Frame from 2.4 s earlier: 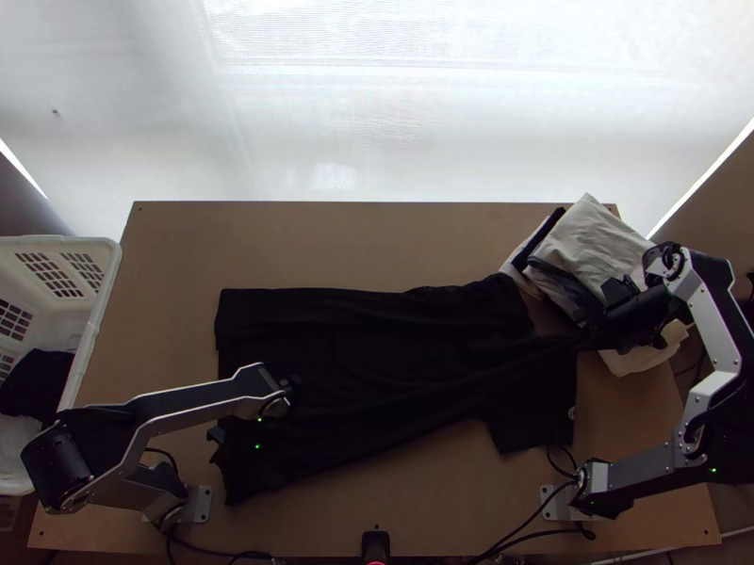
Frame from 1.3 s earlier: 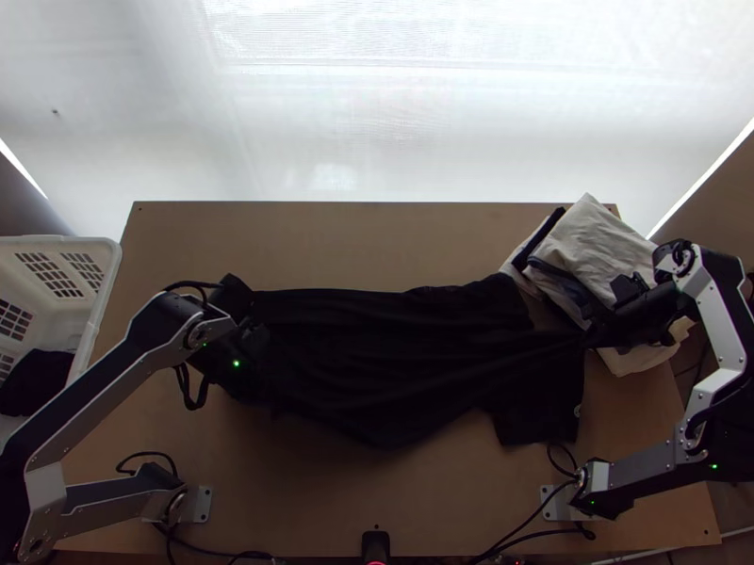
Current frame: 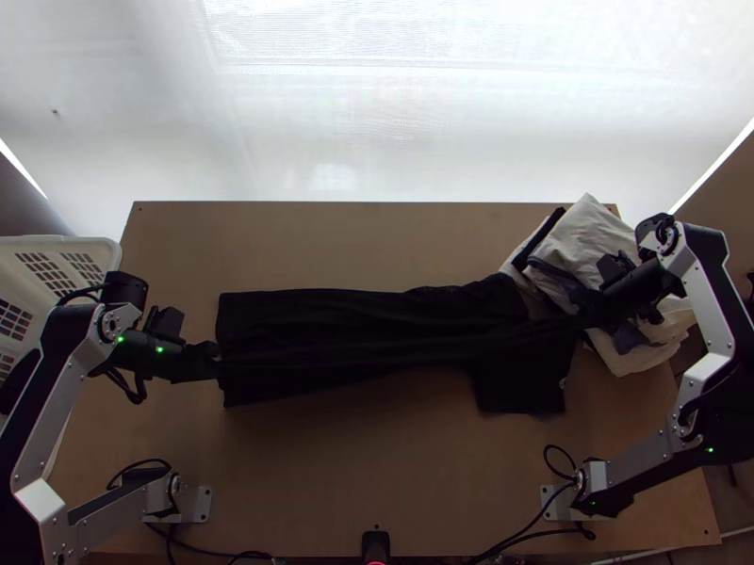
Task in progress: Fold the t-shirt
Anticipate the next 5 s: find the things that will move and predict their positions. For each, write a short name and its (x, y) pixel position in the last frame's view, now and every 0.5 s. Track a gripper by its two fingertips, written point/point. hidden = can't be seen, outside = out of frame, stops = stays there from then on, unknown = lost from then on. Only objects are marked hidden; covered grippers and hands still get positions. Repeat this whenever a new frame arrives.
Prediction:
black t-shirt: (398, 341) (390, 337) (385, 334) (381, 330) stops
robot's left gripper: (225, 377)/(225, 377) (216, 374)/(216, 374) (206, 357)/(206, 357) (214, 329)/(214, 329) (216, 311)/(216, 311) (209, 318)/(209, 318) (199, 318)/(227, 305) (193, 320)/(220, 304) (185, 348)/(212, 334) (194, 346)/(219, 334) (214, 344)/(238, 334)
robot's right gripper: (570, 328)/(570, 328) (554, 305)/(554, 305) (527, 286)/(527, 286) (506, 281)/(506, 281) (510, 276)/(510, 276) (513, 272)/(513, 272) (487, 258)/(520, 251) (402, 279)/(437, 258) (343, 336)/(371, 308) stops

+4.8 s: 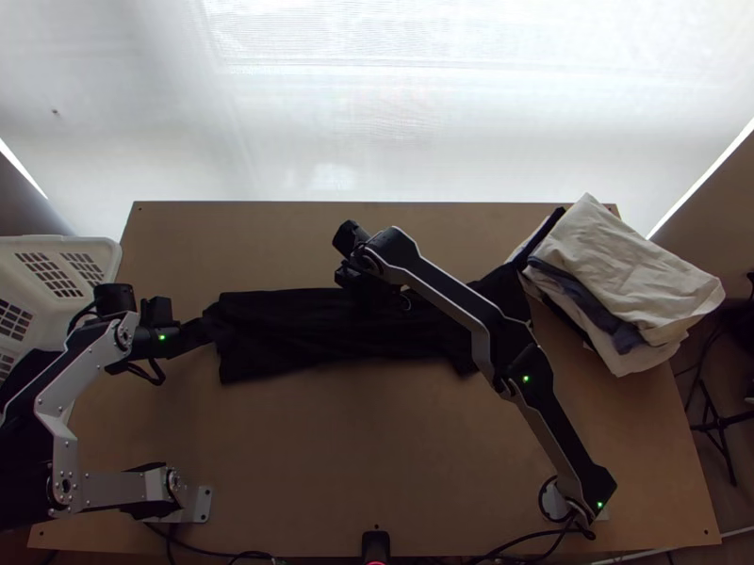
black t-shirt: (378, 326) (378, 326) (374, 325) (365, 323) (313, 324) (302, 325) (343, 321) (364, 320) (374, 321) (382, 322) (386, 324)
robot's left gripper: (208, 344)/(232, 333) (219, 344)/(243, 335) (235, 344)/(256, 339) (239, 332)/(240, 332) (172, 323)/(172, 322) (166, 316)/(166, 315) (253, 299)/(253, 298) (331, 301)/(332, 300) (380, 301)/(381, 301) (413, 302)/(415, 302) (414, 289)/(436, 286)
robot's right gripper: (345, 338)/(371, 313) (348, 334)/(374, 310) (348, 332)/(374, 308) (354, 309)/(384, 289) (382, 290)/(414, 274) (400, 290)/(433, 276) (422, 289)/(456, 277) (432, 290)/(466, 280) (437, 293)/(471, 286) (447, 298)/(481, 291) (448, 300)/(482, 292)

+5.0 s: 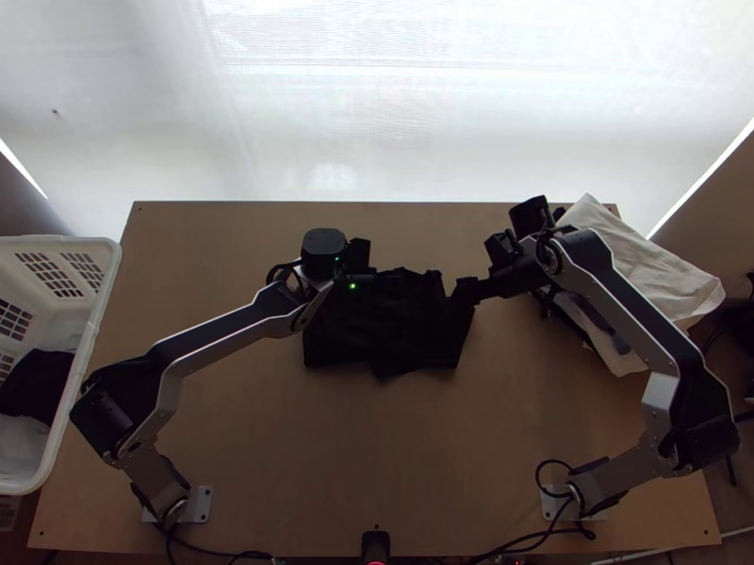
black t-shirt: (386, 324) (386, 325) (386, 325) (386, 325) (386, 325) (386, 325) (384, 325) (390, 309) (442, 258) (505, 218) (561, 214)
robot's left gripper: (414, 289)/(436, 286) (381, 276)/(402, 269) (359, 273)/(381, 264) (351, 270)/(372, 261) (349, 270)/(371, 261) (347, 270)/(369, 261) (347, 270)/(369, 261) (339, 266)/(360, 256) (334, 271)/(356, 260) (331, 286)/(352, 277) (328, 289)/(349, 281)
robot's right gripper: (448, 300)/(482, 292) (411, 293)/(441, 294) (391, 295)/(423, 294) (431, 278)/(467, 279) (442, 305)/(469, 315) (441, 314)/(467, 320) (408, 324)/(435, 324) (421, 306)/(424, 306) (448, 240)/(451, 240) (525, 171)/(527, 172) (593, 156)/(595, 157)

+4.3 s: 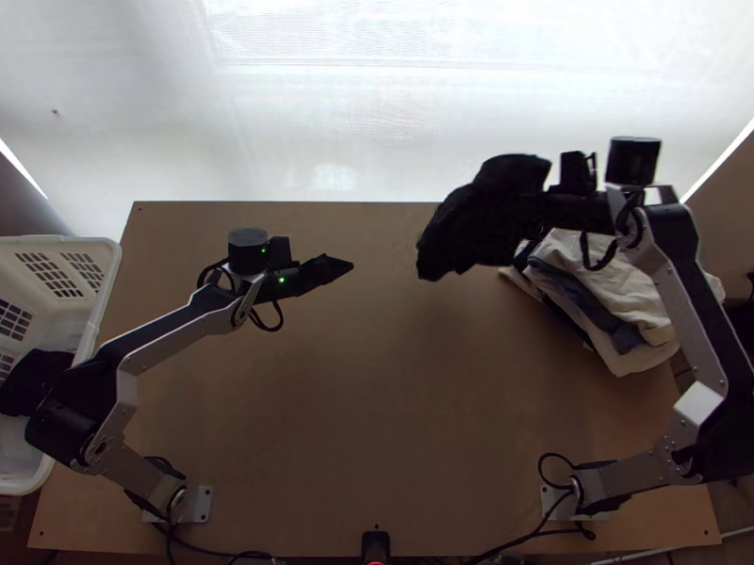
black t-shirt: (483, 220) (539, 216) (594, 212) (634, 222) (641, 246) (643, 254) (641, 255) (636, 255) (629, 257) (631, 260) (635, 260)
robot's left gripper: (332, 280)/(353, 270) (330, 289)/(351, 281) (327, 289)/(348, 280) (324, 282)/(344, 272) (322, 278)/(341, 267) (318, 272)/(337, 261) (310, 268)/(328, 256) (304, 265)/(322, 252) (291, 265)/(309, 251) (287, 265)/(304, 251) (284, 270)/(301, 256)
robot's right gripper: (488, 196)/(490, 196) (571, 157)/(573, 158) (624, 166)/(626, 168) (662, 206)/(664, 208) (681, 252)/(684, 254) (692, 272)/(717, 287) (738, 254)/outside (692, 181)/(751, 197) (605, 264)/(650, 275) (637, 239)/(689, 252) (664, 261)/(709, 279)

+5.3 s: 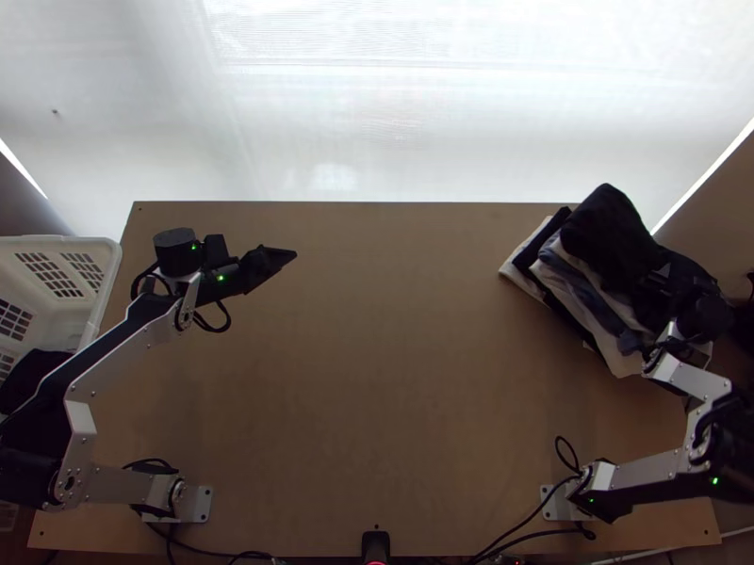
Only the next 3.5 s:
robot's left gripper: (280, 271)/(298, 257) (280, 273)/(297, 259) (273, 279)/(290, 265) (247, 259)/(266, 245) (135, 246)/(164, 235) (104, 324)/(146, 316) (111, 357)/(152, 343) (107, 365)/(148, 349)
robot's right gripper: (662, 264)/(706, 282) (626, 196)/(678, 206) (557, 207)/(599, 210) (580, 171)/(632, 173) (663, 194)/(730, 207) (607, 283)/(669, 286) (554, 326)/(603, 327) (550, 345)/(596, 347)

